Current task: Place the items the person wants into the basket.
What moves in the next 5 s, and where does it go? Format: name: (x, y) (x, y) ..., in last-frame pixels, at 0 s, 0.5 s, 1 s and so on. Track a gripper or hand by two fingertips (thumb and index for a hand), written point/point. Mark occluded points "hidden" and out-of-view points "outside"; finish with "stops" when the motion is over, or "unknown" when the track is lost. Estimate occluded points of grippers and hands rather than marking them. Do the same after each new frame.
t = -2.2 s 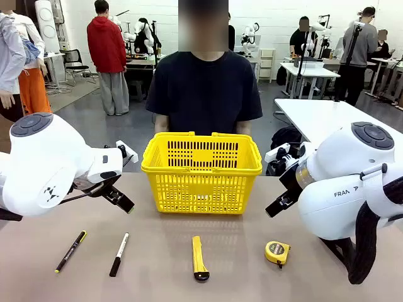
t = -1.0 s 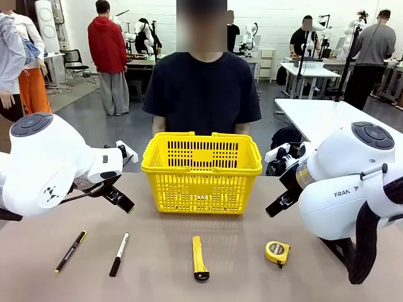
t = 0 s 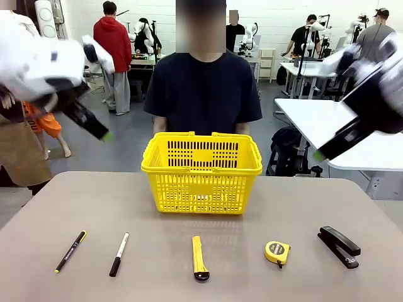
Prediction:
hand on the left: outside outside outside outside outside outside outside outside (167, 101)/(169, 97) (177, 125)/(178, 131) (187, 149)/(187, 164)
robot's left gripper: (108, 137)/(85, 116) (95, 107)/(70, 83) (98, 108)/(75, 86) (18, 111)/(24, 102) outside outside outside outside outside stops
robot's right gripper: (344, 136)/(316, 156) (363, 106)/(333, 130) (370, 104)/(339, 129) outside outside outside outside stops

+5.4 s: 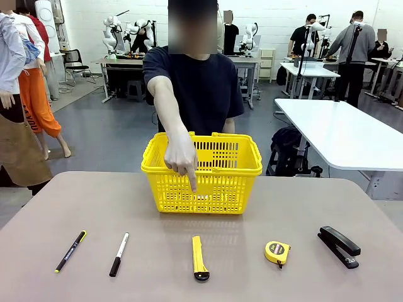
robot's left gripper: outside (34, 67)/(16, 50) (144, 182)/(113, 155) (177, 202)/(140, 183) (180, 203)/(143, 185) (183, 209)/(146, 194) (214, 254)/(173, 253) (211, 264)/(174, 267) (212, 258)/(178, 260) (214, 256)/(181, 258) (209, 259)/(186, 260)

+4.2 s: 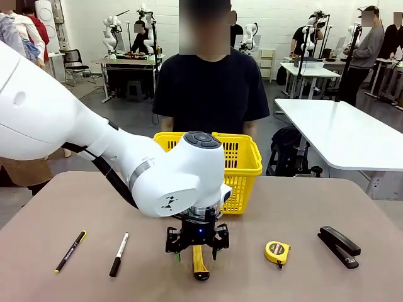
yellow utility knife: (199, 259) (199, 259) (199, 259) (199, 259) (205, 253) (192, 217) (164, 162) (163, 155) (164, 149) (174, 144) (181, 144)
robot's left gripper: (213, 257)/(180, 259) (214, 256)/(181, 258) (201, 261)/(196, 261) (198, 261)/(198, 261) (203, 260)/(195, 261) (212, 220)/(200, 219) (169, 165)/(157, 160) (162, 151)/(152, 147) (164, 153)/(155, 148) (174, 148)/(169, 144) (190, 146)/(185, 142)

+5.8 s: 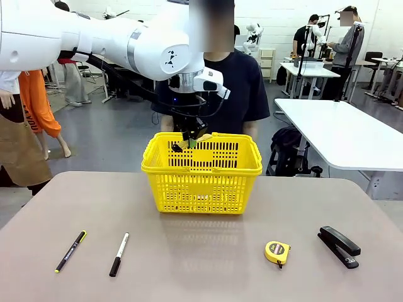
yellow utility knife: (191, 143) (194, 148) (192, 157) (193, 164) (193, 185) (192, 197) stops
robot's left gripper: (192, 146)/(187, 142) (193, 152)/(190, 148) (190, 161)/(188, 156) (191, 169)/(188, 163) (194, 167)/(188, 154) (194, 166)/(187, 152) (184, 141)/(173, 128) (113, 145)/(94, 132) (78, 168)/(57, 152) (80, 167)/(58, 151) (50, 151)/(39, 136)

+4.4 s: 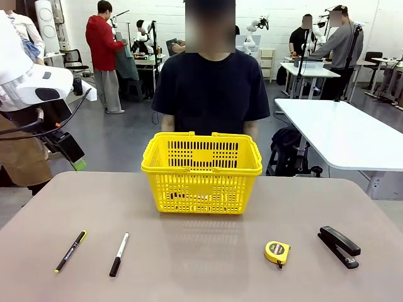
hand on the right: outside outside outside outside outside outside outside (310, 174)/(326, 194) (307, 172)/(323, 193) (304, 171)/(320, 191) (302, 170)/(317, 189)
robot's left gripper: (80, 167)/(58, 151) (66, 157)/(52, 142) outside outside outside stops
robot's right gripper: outside outside outside outside outside outside outside outside outside outside/(397, 168) (393, 204)/(363, 212)

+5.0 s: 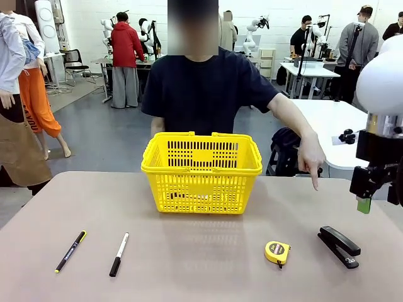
black stapler: (339, 247) (339, 247) (339, 247) (339, 247) (339, 247) (339, 247) (339, 247) (339, 247) (343, 242) (365, 211) (397, 132)
hand on the right: (302, 170)/(317, 189) (304, 173)/(319, 193) (307, 176)/(321, 196) (309, 178)/(323, 198) (310, 179)/(323, 198) (300, 170)/(314, 175) outside outside outside outside outside
robot's right gripper: (393, 204)/(363, 212) (382, 215)/(359, 223) (360, 224)/(338, 230) (359, 222)/(337, 228) (353, 226)/(330, 234) (350, 229)/(326, 239) (344, 241)/(329, 249) (342, 242)/(331, 247) (340, 242)/(333, 246) (373, 207)/(363, 209) (396, 129)/(381, 130)

